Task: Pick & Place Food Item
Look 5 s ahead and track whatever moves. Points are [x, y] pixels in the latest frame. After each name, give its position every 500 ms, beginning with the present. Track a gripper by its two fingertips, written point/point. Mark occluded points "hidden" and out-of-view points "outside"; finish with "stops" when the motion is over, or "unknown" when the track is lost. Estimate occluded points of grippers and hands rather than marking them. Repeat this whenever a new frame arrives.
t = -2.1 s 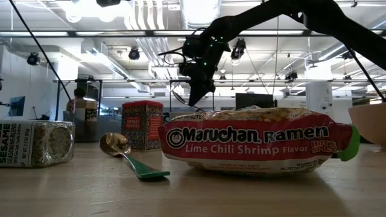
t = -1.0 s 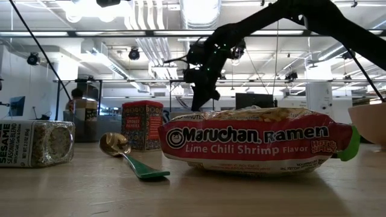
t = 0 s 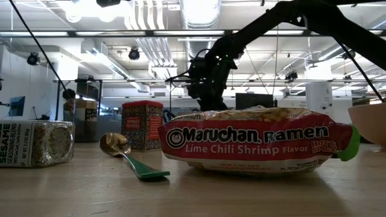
robot's left gripper: [129, 1]/outside [129, 1]/outside [129, 1]/outside [129, 1]/outside outside outside [148, 19]/outside [135, 21]/outside [119, 10]/outside stops
robot's right gripper: [201, 126]/[202, 126] [198, 124]/[201, 126] [196, 123]/[201, 127] [203, 109]/[208, 114] [222, 70]/[226, 79] [263, 62]/[267, 76] [244, 46]/[245, 70] [210, 67]/[200, 91] [192, 107]/[184, 126] [201, 117]/[190, 135] [199, 123]/[188, 141]

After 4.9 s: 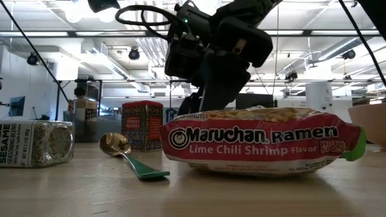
lime chili shrimp ramen packet: [260, 142] [251, 139] [238, 134] [233, 135] [221, 132] [210, 119] [202, 107] [206, 102] [211, 109] [215, 120] [218, 131]
robot's right gripper: [202, 122]/[190, 140] [192, 129]/[184, 146] [192, 146]/[191, 149] [191, 138]/[191, 139] [189, 96]/[189, 96] [197, 72]/[197, 73] [197, 59]/[197, 59] [199, 55]/[199, 55] [207, 67]/[207, 68] [223, 94]/[223, 94] [229, 92]/[231, 94]

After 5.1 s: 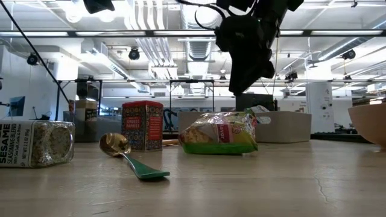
lime chili shrimp ramen packet: [219, 133] [219, 133] [219, 133] [218, 132] [214, 127] [210, 122] [223, 90] [241, 75] [254, 75] [262, 74] [270, 74]
robot's right gripper: [231, 93]/[236, 96] [230, 105]/[248, 119] [230, 108]/[247, 124] [238, 116]/[246, 123] [248, 125]/[248, 125] [226, 90]/[226, 91] [217, 50]/[218, 51] [231, 44]/[231, 44] [256, 42]/[257, 42] [267, 43]/[267, 43] [264, 52]/[264, 52]

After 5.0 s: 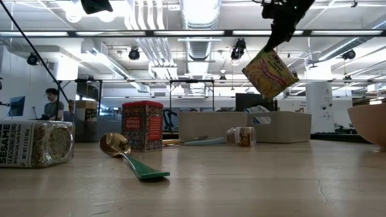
lime chili shrimp ramen packet: [270, 74] [272, 87] [276, 109] [275, 111] [273, 114] [272, 120] [271, 120] stops
robot's left gripper: [112, 12]/outside [113, 16]/outside [115, 16]/outside [116, 16]/outside [116, 16]/outside [118, 16]/outside [118, 16]/outside [118, 16]/outside [119, 17]/outside [120, 32]/[126, 14] [77, 56]/[83, 37]
robot's right gripper: [264, 52]/[264, 52] [266, 65]/[266, 65] [266, 85]/[266, 85] [260, 85]/[260, 85] [264, 94]/[264, 94] [265, 111]/[265, 112] [262, 107]/[262, 107] [260, 104]/[262, 108] [261, 91]/[264, 97] [258, 72]/[261, 79] [252, 66]/[252, 74]

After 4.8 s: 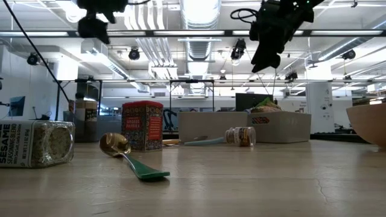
red ramen packet: hidden hidden hidden hidden hidden hidden hidden hidden hidden [30, 96] [87, 61]
robot's left gripper: [106, 44]/[110, 24] [38, 81]/[51, 67] [13, 107]/[27, 102] [14, 121]/[19, 118] [7, 136]/[10, 133] [3, 140]/[6, 135] [0, 141]/[5, 135] [4, 140]/[5, 138] [17, 134]/[17, 134] [64, 82]/[64, 82] [111, 36]/[111, 36]
robot's right gripper: [251, 64]/[252, 72] [254, 72]/[255, 80] [258, 79]/[258, 87] [257, 78]/[258, 86] [257, 78]/[258, 86] [257, 78]/[258, 86] [257, 78]/[258, 86] [257, 78]/[258, 87] [257, 78]/[258, 87] [243, 58]/[243, 71] [212, 22]/[212, 37]

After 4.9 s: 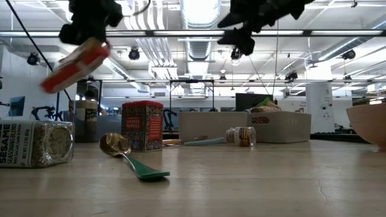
red ramen packet: [76, 66] [130, 38] [158, 30] [171, 22] [185, 4] [185, 0] hidden hidden hidden hidden hidden
robot's left gripper: [103, 43]/[103, 43] [140, 13]/[140, 13] [153, 11]/[153, 11] [165, 9]/[165, 9] outside outside outside outside outside outside outside
robot's right gripper: [217, 28]/[217, 43] [202, 10]/[205, 24] [197, 3]/[203, 19] outside/[205, 22] outside outside outside outside stops

